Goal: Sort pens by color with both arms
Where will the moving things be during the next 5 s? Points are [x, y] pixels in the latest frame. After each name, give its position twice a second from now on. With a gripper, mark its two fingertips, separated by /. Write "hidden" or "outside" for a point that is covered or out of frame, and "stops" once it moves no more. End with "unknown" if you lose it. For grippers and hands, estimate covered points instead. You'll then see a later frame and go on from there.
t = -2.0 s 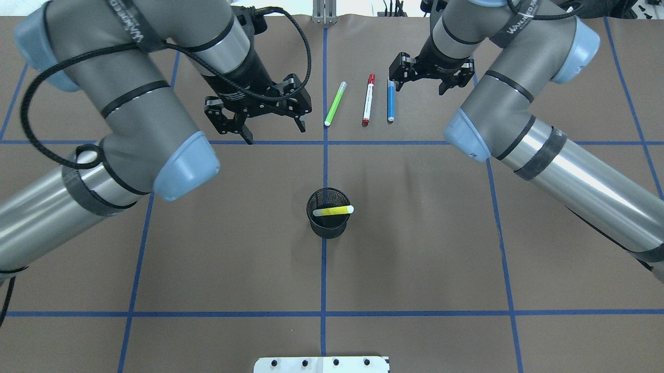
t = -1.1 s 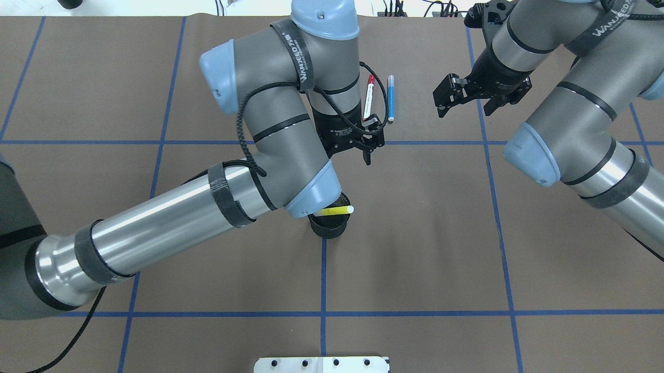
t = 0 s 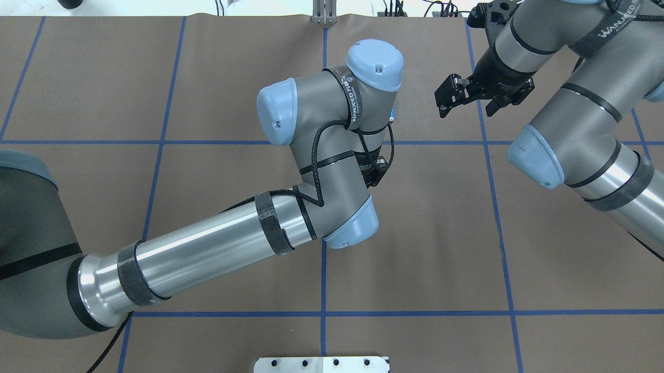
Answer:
robot's left gripper: [334, 204]/[356, 197] [341, 207]/[351, 204] [341, 207]/[349, 205] [336, 208]/[351, 205] [336, 210]/[351, 207] [337, 214]/[350, 211] [339, 216]/[347, 214] [333, 219]/[341, 218] [325, 207]/[335, 205] [303, 159]/[313, 158] [284, 103]/[294, 103]

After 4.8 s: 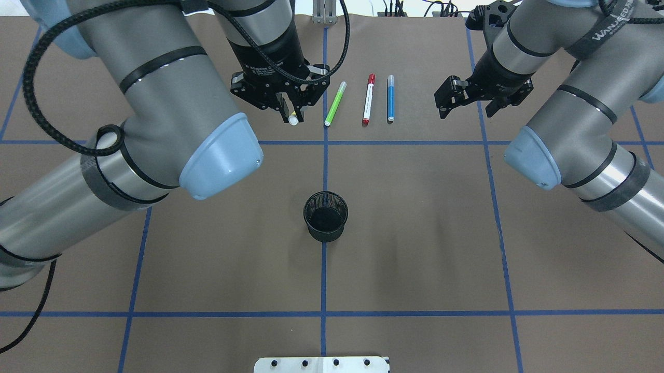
yellow marker: [289, 110] [287, 77] [290, 53] [296, 53] [302, 78] [301, 93] [296, 93] stops
robot's left gripper: [289, 118]/[300, 117] [284, 76]/[293, 76] [283, 49]/[291, 49] [289, 67]/[296, 67] [300, 96]/[307, 97] [297, 98]/[316, 101] [269, 86]/[304, 92] [180, 81]/[218, 92] [35, 66]/[75, 82] outside outside
robot's right gripper: [442, 115]/[485, 113] [445, 117]/[487, 115] [445, 119]/[487, 117] [445, 120]/[487, 118] [444, 120]/[486, 118] [447, 115]/[489, 113] [484, 92]/[526, 87] [578, 75]/[618, 66] outside outside outside

